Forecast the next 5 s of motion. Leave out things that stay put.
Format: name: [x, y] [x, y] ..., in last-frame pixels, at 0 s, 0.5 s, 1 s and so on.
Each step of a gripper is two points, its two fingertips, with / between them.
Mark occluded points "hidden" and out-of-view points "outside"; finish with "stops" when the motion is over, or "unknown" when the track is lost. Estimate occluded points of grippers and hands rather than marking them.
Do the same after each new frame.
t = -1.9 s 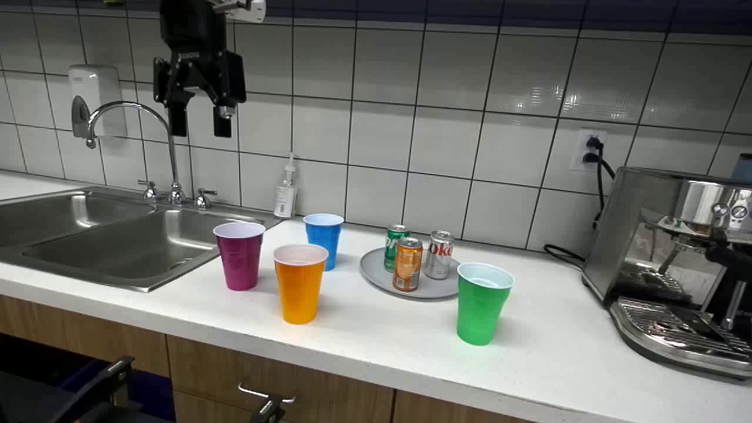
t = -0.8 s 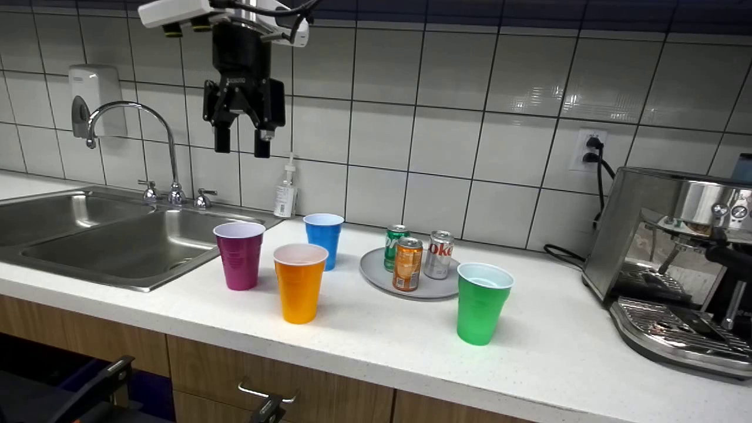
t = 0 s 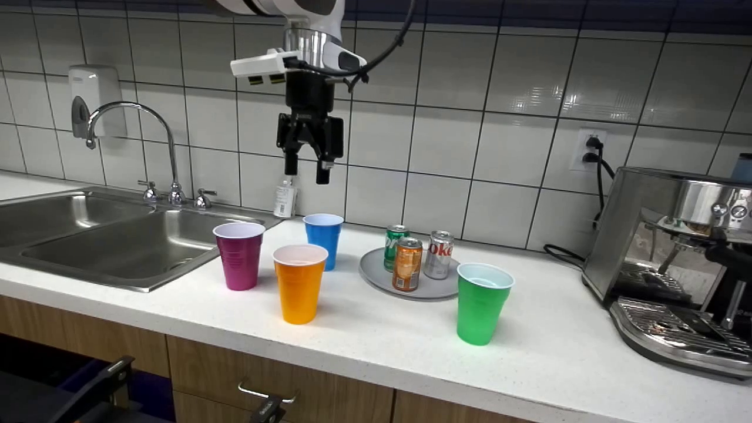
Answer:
orange soda can: [407, 264] [407, 264] [407, 264] [407, 264] [407, 264] [407, 264] [407, 264] [405, 263] [402, 259] [398, 255] [389, 258]
gripper: [323, 184]/[292, 176] [351, 196]/[324, 189] [374, 209]/[350, 202] [393, 221]/[368, 213] [411, 238]/[386, 229] [419, 249]/[394, 241] [420, 258]/[396, 249] [417, 257]/[399, 251] [417, 256]/[399, 250] [411, 248]/[392, 242] [402, 247]/[383, 240]

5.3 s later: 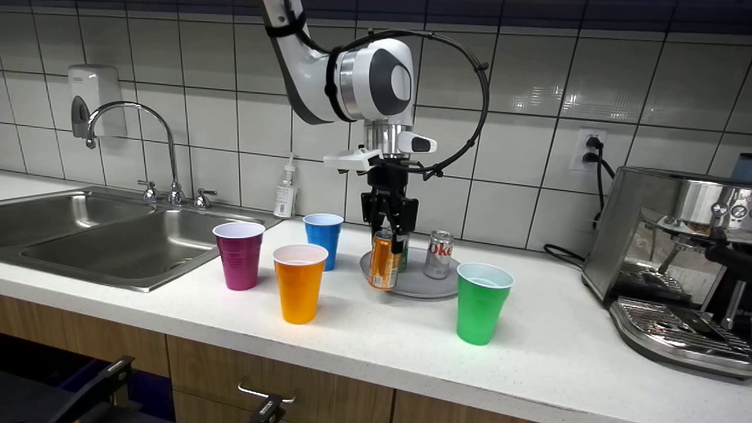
orange soda can: [384, 260] [377, 276] [379, 284] stops
gripper: [398, 253]/[378, 247] [391, 268]/[370, 261] [394, 275]/[371, 269] [396, 274]/[366, 266] [400, 252]/[365, 245] [405, 228]/[373, 221] [408, 219]/[378, 212] [408, 219]/[378, 212] [408, 222]/[378, 214] [406, 226]/[380, 218] [407, 230]/[383, 221]

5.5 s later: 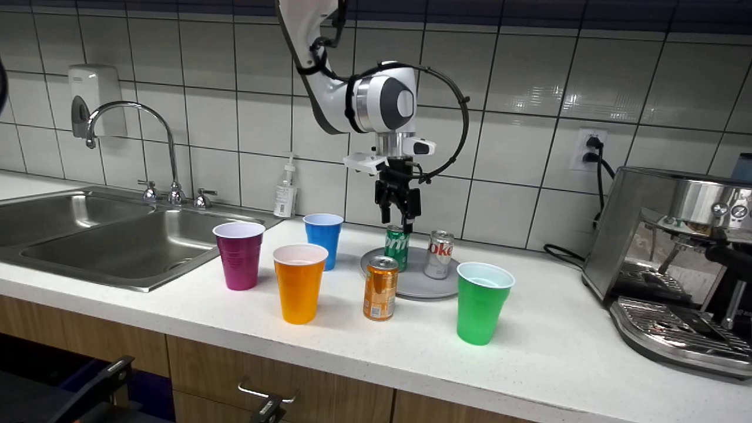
green Sprite can: [396, 248] [396, 248] [396, 248] [396, 248] [391, 242] [374, 230] [361, 226] [354, 229] stops
gripper: [408, 234]/[386, 224] [409, 238]/[388, 229] [406, 242]/[391, 235] [407, 242]/[393, 235] [400, 234]/[387, 228] [384, 223]/[370, 218] [368, 218]/[354, 213] [362, 224]/[348, 220] [366, 222]/[347, 216] [380, 217]/[359, 210] [400, 216]/[379, 210]

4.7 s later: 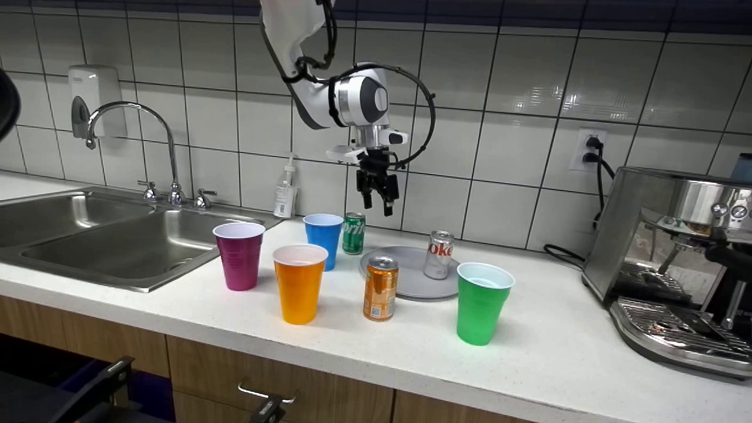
gripper: [389, 215]/[369, 209] [408, 217]/[388, 211] [424, 220]/[406, 214] [432, 220]/[413, 214] [432, 221]/[413, 215] [434, 223]/[419, 216] [440, 227]/[429, 219] [446, 236]/[438, 228] [443, 245]/[438, 238] stops

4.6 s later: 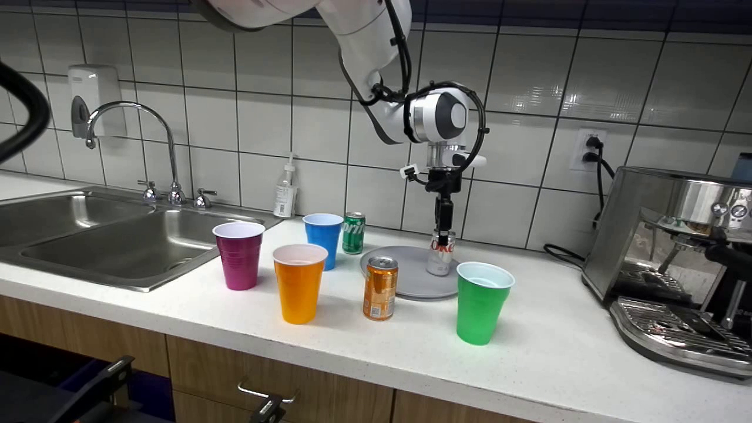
silver Diet Coke can: [441, 253] [448, 247] [461, 243] [479, 247] [486, 254] [486, 259] stops
gripper: [444, 247]/[440, 241] [447, 243]/[444, 237] [463, 236]/[462, 231] [482, 241]/[482, 235] [489, 250]/[489, 244] [488, 253]/[489, 247] [489, 251]/[489, 243] [488, 244]/[488, 235] [481, 234]/[480, 225] [478, 232]/[474, 222] [479, 235]/[472, 225]

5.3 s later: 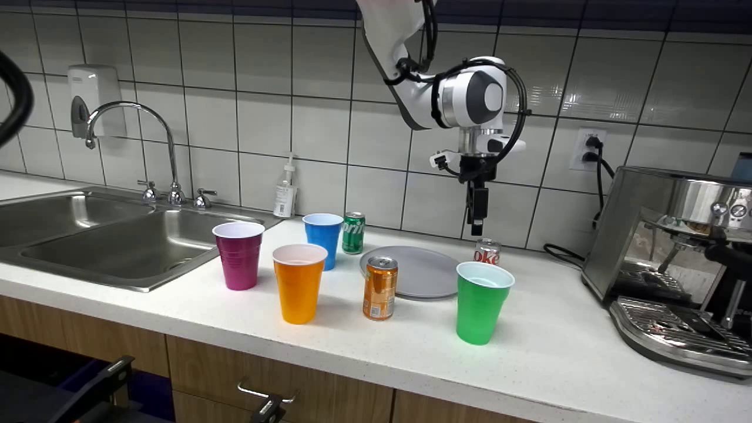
gripper: [479, 237]/[472, 226] [478, 237]/[470, 225] [480, 237]/[470, 225] [484, 242]/[473, 229] [485, 251]/[474, 238] [484, 263]/[471, 249] [477, 270]/[464, 256] [476, 272]/[464, 258] [476, 272]/[463, 259] [477, 278]/[464, 264] [475, 279]/[467, 271]

